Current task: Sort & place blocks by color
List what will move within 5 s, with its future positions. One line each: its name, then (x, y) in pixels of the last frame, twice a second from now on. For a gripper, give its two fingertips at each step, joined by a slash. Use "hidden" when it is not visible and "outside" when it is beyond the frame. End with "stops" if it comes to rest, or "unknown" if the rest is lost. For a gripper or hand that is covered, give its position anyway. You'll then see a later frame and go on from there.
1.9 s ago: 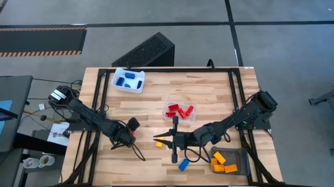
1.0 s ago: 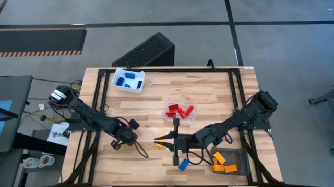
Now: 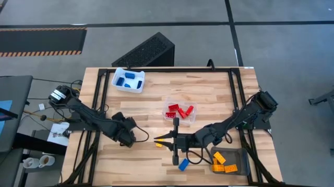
red block: hidden hidden (127, 129) (128, 130) (129, 131) (143, 126) (159, 119) (167, 112) (173, 111) (179, 118) (179, 118)
robot's left gripper: (128, 123)/(132, 130) (127, 124)/(132, 131) (128, 127)/(132, 132) (126, 126)/(131, 131) (127, 129)/(132, 134) (132, 132)/(134, 135) (159, 123)/(160, 127) (169, 108)/(169, 111) (172, 106)/(174, 112) (171, 105)/(172, 113) (147, 117)/(146, 125)
robot's right gripper: (154, 141)/(154, 138) (154, 142)/(154, 138) (154, 141)/(154, 138) (154, 141)/(154, 137) (154, 141)/(154, 137) (158, 141)/(159, 137) (170, 152)/(171, 148) (167, 147)/(167, 143) stops

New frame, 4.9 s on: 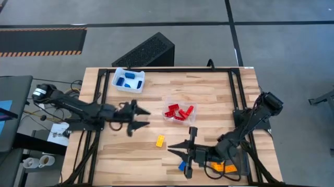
robot's left gripper: (151, 113)/(151, 121) (137, 123)/(136, 131) (134, 132)/(133, 140) (132, 136)/(129, 145) (132, 136)/(129, 145) (132, 136)/(129, 145) stops
robot's right gripper: (168, 150)/(168, 146) (159, 137)/(160, 134) (158, 133)/(159, 130) (158, 133)/(159, 130) (158, 133)/(159, 130) (158, 131)/(158, 128) (161, 137)/(161, 135) (158, 148)/(158, 141) (161, 151)/(158, 140) (161, 144)/(158, 134) (162, 143)/(158, 133)

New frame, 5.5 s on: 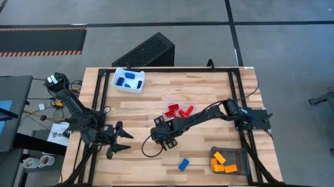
yellow block: hidden hidden hidden hidden hidden hidden (215, 157) (224, 156) (234, 155) stops
robot's left gripper: (133, 139)/(131, 147) (134, 141)/(131, 150) (134, 142)/(131, 150) (133, 143)/(129, 152) (131, 147)/(126, 156) (131, 146)/(126, 155) (131, 145)/(126, 154) (132, 145)/(128, 153) (136, 146)/(132, 155) (137, 149)/(134, 158) (137, 149)/(134, 158)
robot's right gripper: (163, 137)/(159, 128) (163, 140)/(159, 131) (163, 142)/(160, 134) (175, 146)/(174, 142) (193, 162)/(193, 157) (210, 172)/(212, 166) (222, 160)/(225, 156) (225, 164)/(232, 157) (208, 161)/(212, 152) (183, 166)/(183, 155) (190, 168)/(187, 158)

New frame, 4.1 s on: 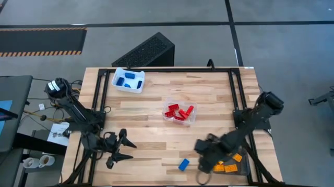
blue block: (184, 165) hidden hidden hidden hidden (157, 147) (146, 146) (142, 146) (141, 146) (141, 146) (140, 131)
robot's left gripper: (137, 148)/(133, 157) (137, 149)/(134, 158) (137, 149)/(134, 158) (137, 149)/(134, 158) (137, 149)/(134, 158) (138, 149)/(135, 158) (138, 147)/(136, 156) (138, 144)/(137, 154) (141, 140)/(139, 152) (142, 141)/(141, 150) (142, 140)/(141, 144)
robot's right gripper: (200, 160)/(204, 150) (183, 168)/(182, 157) (190, 168)/(187, 157) (183, 168)/(181, 158) (182, 164)/(181, 160) (169, 153)/(170, 149) (146, 149)/(148, 143) (142, 150)/(143, 144) (141, 150)/(142, 144) (140, 149)/(141, 144) (138, 147)/(141, 138)

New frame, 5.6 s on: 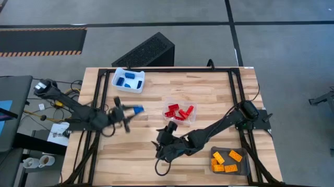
blue block: (138, 110) (133, 89) (130, 78) stops
robot's left gripper: (139, 109)/(140, 113) (131, 77)/(134, 79) (130, 75)/(135, 78) (133, 74)/(136, 80) (117, 90)/(117, 93) (118, 96)/(118, 97) (126, 102)/(126, 102) (130, 103)/(130, 103) (130, 106)/(130, 106) (131, 109)/(131, 109) (132, 108)/(132, 108)
robot's right gripper: (151, 142)/(156, 131) (152, 142)/(157, 131) (151, 142)/(156, 131) (155, 137)/(159, 126) (171, 120)/(174, 114) (193, 105)/(194, 104) (203, 102)/(203, 102) (209, 99)/(209, 99) stops

